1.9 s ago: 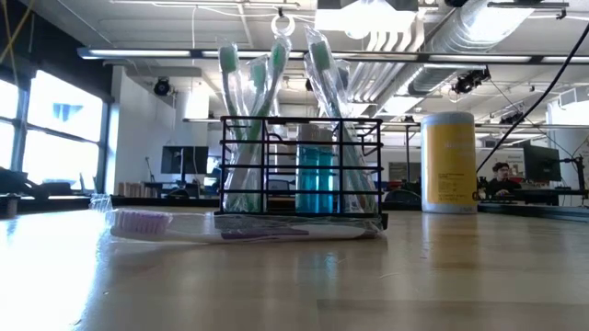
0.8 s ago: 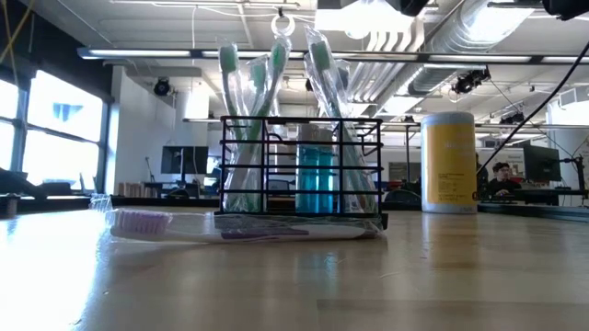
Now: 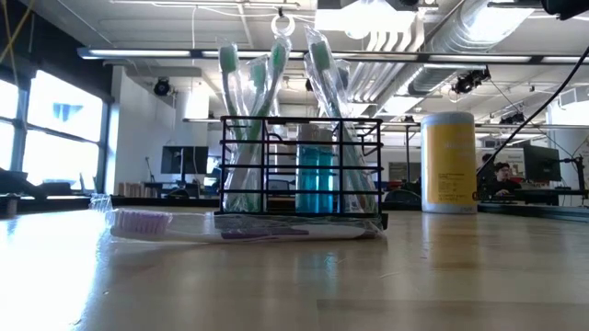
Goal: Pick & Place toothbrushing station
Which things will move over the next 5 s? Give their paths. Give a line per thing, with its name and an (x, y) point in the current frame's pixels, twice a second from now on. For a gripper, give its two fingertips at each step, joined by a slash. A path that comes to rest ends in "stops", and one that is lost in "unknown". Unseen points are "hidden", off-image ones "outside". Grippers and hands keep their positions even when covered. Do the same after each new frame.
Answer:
wrapped green toothbrush: hidden hidden hidden (434, 15) (387, 16) (378, 58) (367, 99) (367, 107) (366, 115) (365, 121) (365, 124)
robot's left gripper: outside outside outside outside (206, 58)/(182, 50) (155, 53)/(116, 35) (114, 71)/(44, 49) (120, 118)/(47, 106) (124, 113)/(51, 98) stops
robot's right gripper: outside outside outside outside outside (369, 6)/(369, 7) (348, 51)/(348, 51) (344, 59)/(343, 59) (346, 56)/(342, 64) (346, 39)/(337, 57) (356, 8)/(344, 29)

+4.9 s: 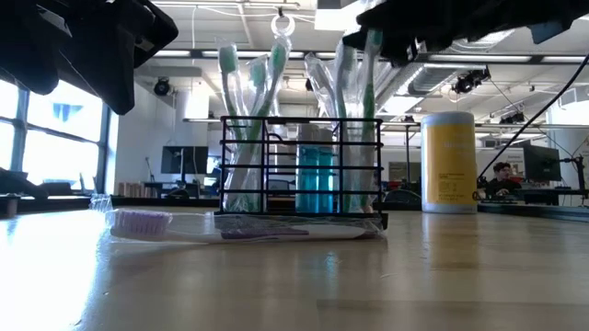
robot's left gripper: (123, 113)/(50, 99) (122, 113)/(50, 97) (41, 129)/outside (11, 89)/outside (10, 51)/outside (33, 112)/outside (74, 86)/outside (90, 23)/outside (89, 20)/outside (89, 22)/outside (76, 39)/outside
robot's right gripper: (353, 24)/(342, 43) outside/(364, 6) outside outside outside (247, 72)/(225, 72) (222, 154)/(213, 135) (213, 223)/(210, 192) (242, 249)/(233, 219) (251, 253)/(239, 219) (204, 153)/(199, 114)

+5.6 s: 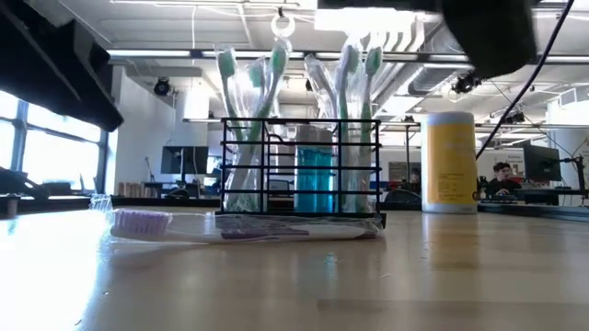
wrapped purple toothbrush: (241, 227) (246, 228) (246, 227) (251, 185) (257, 133) (264, 81) hidden hidden hidden hidden hidden
robot's left gripper: (109, 124)/(60, 108) (163, 202)/(145, 211) (154, 222)/(133, 236) (153, 272)/(143, 286) (149, 267)/(148, 268) (157, 128)/(156, 128) outside outside outside outside outside
robot's right gripper: (325, 7)/outside outside outside outside outside outside outside outside outside outside outside

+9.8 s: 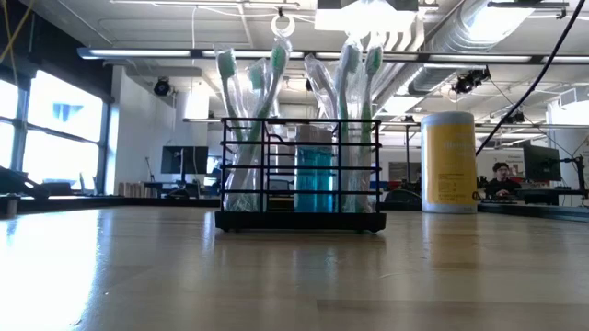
wrapped purple toothbrush: hidden hidden hidden (530, 11) (468, 17) (459, 15) (469, 17) (493, 15) (496, 12) (539, 8) (541, 9)
robot's left gripper: outside outside (150, 29)/(120, 27) (177, 80)/(148, 77) (177, 34)/(133, 18) (193, 31)/(157, 8) (192, 35)/(156, 13) (192, 35)/(156, 13) (192, 35)/(156, 13) outside outside

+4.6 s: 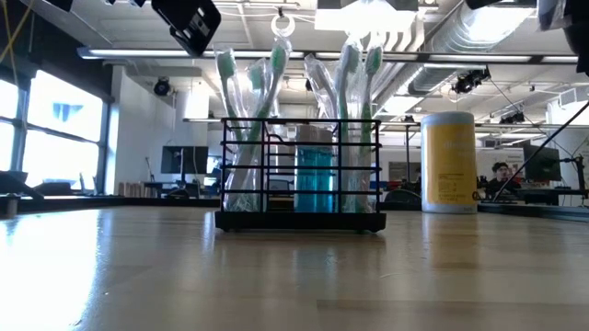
wrapped purple toothbrush: (549, 7) (538, 10) (527, 12) (516, 15) (497, 15) (481, 18) (492, 17) (406, 15) (320, 13) (234, 11) (221, 26)
robot's right gripper: outside outside outside outside outside outside outside outside outside (463, 13)/(461, 11) (459, 24)/(459, 18)

